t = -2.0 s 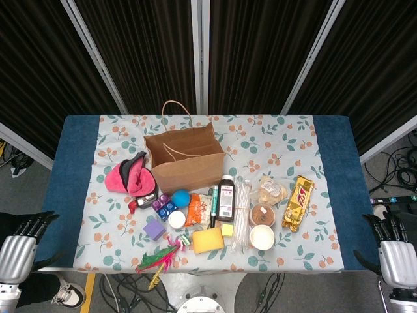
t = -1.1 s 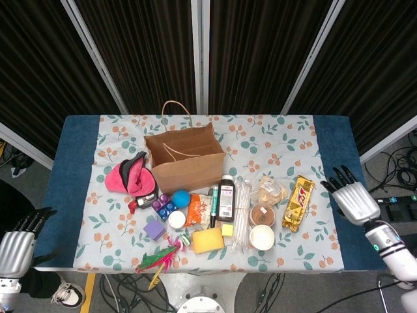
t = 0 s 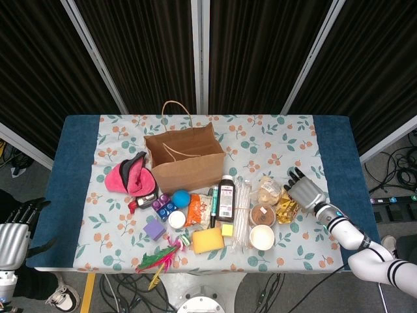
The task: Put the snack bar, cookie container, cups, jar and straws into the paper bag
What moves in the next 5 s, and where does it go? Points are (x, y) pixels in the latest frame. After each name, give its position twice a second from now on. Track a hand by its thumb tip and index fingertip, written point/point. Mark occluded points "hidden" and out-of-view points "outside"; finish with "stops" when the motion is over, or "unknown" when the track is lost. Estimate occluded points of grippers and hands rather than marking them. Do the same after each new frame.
gold snack bar pack: (293, 199) (293, 200) (294, 200) (302, 183) (298, 145) (254, 120) (207, 120) (201, 124) (199, 128) hidden hidden
left robot hand: (56, 239)/(50, 202) (56, 238)/(51, 202) (57, 237)/(52, 201) (61, 238)/(55, 201) (62, 241)/(57, 203) (61, 243)/(58, 206) (60, 244)/(58, 206) (57, 243)/(56, 204) (56, 242)/(54, 203) (59, 242)/(57, 203) (67, 243)/(65, 204)
right robot hand: (295, 204)/(284, 186) (295, 203)/(283, 185) (295, 201)/(285, 184) (309, 184)/(299, 164) (308, 147)/(299, 124) (259, 125)/(248, 100) (207, 129)/(196, 102) (202, 134)/(191, 106) (201, 140)/(188, 105) (206, 143)/(196, 102) (260, 158)/(249, 120)

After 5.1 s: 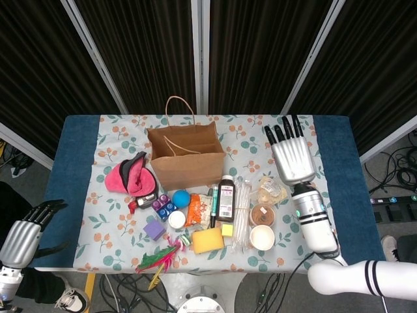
clear cookie package: (270, 191) (270, 191) (270, 191) (270, 191) (269, 189) (263, 166) (222, 119) (184, 127) (183, 145) (192, 160) (191, 160)
left robot hand: (69, 243)/(68, 205) (70, 243)/(70, 205) (70, 237)/(72, 202) (71, 237)/(72, 201) (70, 236)/(70, 200) (70, 237)/(71, 200) (67, 237)/(65, 200) (63, 236)/(60, 198) (64, 236)/(63, 198) (69, 238)/(69, 201) (73, 241)/(72, 204)
right robot hand: (277, 163)/(266, 127) (287, 207)/(278, 172) (280, 203)/(268, 171) (274, 203)/(261, 173) (273, 200)/(264, 180) (266, 176)/(261, 155) (224, 132)/(223, 107) (186, 139)/(184, 109) (191, 140)/(188, 102) (227, 146)/(222, 108) (264, 195)/(249, 158)

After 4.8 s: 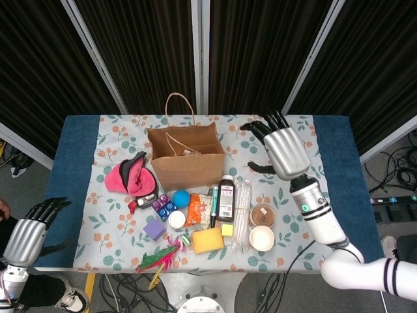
white paper cups: (262, 238) (262, 238) (262, 238) (262, 238) (262, 238) (258, 233) (238, 187) (208, 136) (199, 143) (204, 142) (205, 142)
left robot hand: (71, 240)/(72, 202) (75, 242)/(73, 206) (72, 243)/(70, 206) (69, 242)/(66, 206) (68, 242)/(65, 206) (68, 242)/(65, 205) (68, 242)/(65, 206) (65, 241)/(62, 204) (62, 238)/(59, 201) (64, 240)/(60, 203) (67, 241)/(65, 204)
right robot hand: (248, 164)/(240, 128) (283, 230)/(261, 191) (278, 248)/(252, 211) (271, 256)/(243, 223) (267, 251)/(246, 226) (263, 245)/(244, 222) (249, 205)/(231, 173) (218, 156)/(203, 118) (202, 159)/(189, 119) (221, 163)/(210, 115) (261, 209)/(252, 164)

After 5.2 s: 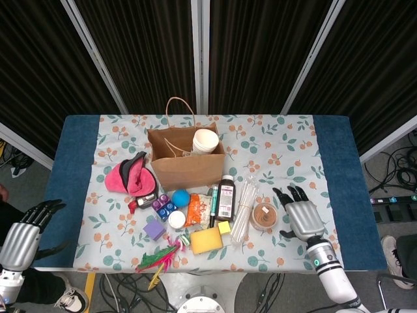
clear jar with brown contents: (264, 217) (264, 217) (264, 217) (263, 219) (264, 217) (254, 181) (228, 135) (184, 135) (169, 148) (171, 163) hidden
left robot hand: (69, 242)/(66, 205) (68, 243)/(65, 205) (68, 241)/(66, 203) (68, 242)/(65, 204) (68, 242)/(65, 204) (68, 242)/(65, 205) (66, 242)/(63, 203) (63, 236)/(57, 198) (61, 236)/(56, 199) (62, 236)/(58, 199) (65, 237)/(63, 200)
right robot hand: (280, 232)/(273, 189) (273, 234)/(266, 192) (268, 233)/(261, 193) (265, 234)/(258, 199) (266, 232)/(260, 201) (255, 198)/(253, 163) (229, 154)/(229, 114) (184, 153)/(179, 115) (172, 160)/(164, 119) (199, 156)/(193, 109) (250, 163)/(244, 119)

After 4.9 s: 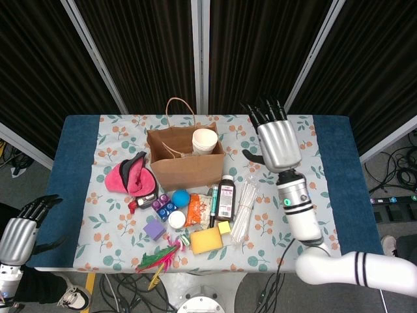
bundle of wrapped straws: (244, 211) (244, 211) (244, 211) (244, 211) (244, 211) (245, 209) (240, 196) (199, 143) (164, 143) (175, 137) (182, 142)
left robot hand: (65, 237)/(63, 200) (66, 238)/(64, 200) (66, 238)/(64, 201) (65, 236)/(63, 200) (63, 233)/(59, 198) (63, 233)/(59, 198) (65, 237)/(63, 200) (63, 235)/(59, 199) (59, 234)/(54, 198) stops
right robot hand: (243, 151)/(242, 104) (269, 198)/(247, 169) (260, 207)/(242, 190) (254, 214)/(236, 195) (251, 214)/(237, 199) (250, 213)/(237, 199) (249, 198)/(240, 181) (208, 149)/(206, 122) (164, 155)/(169, 132) (171, 147)/(180, 128) (170, 154)/(175, 122)

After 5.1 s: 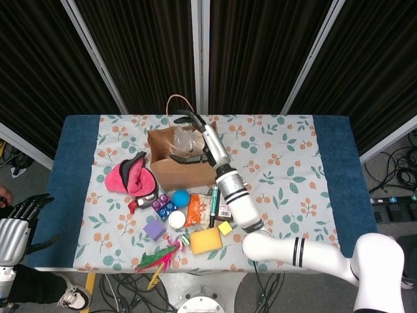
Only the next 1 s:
left robot hand: (59, 234)/(54, 198) (62, 237)/(59, 200) (69, 238)/(69, 201)
right robot hand: (170, 156)/(174, 121) (199, 153)/(204, 108) (329, 209)/(332, 165)

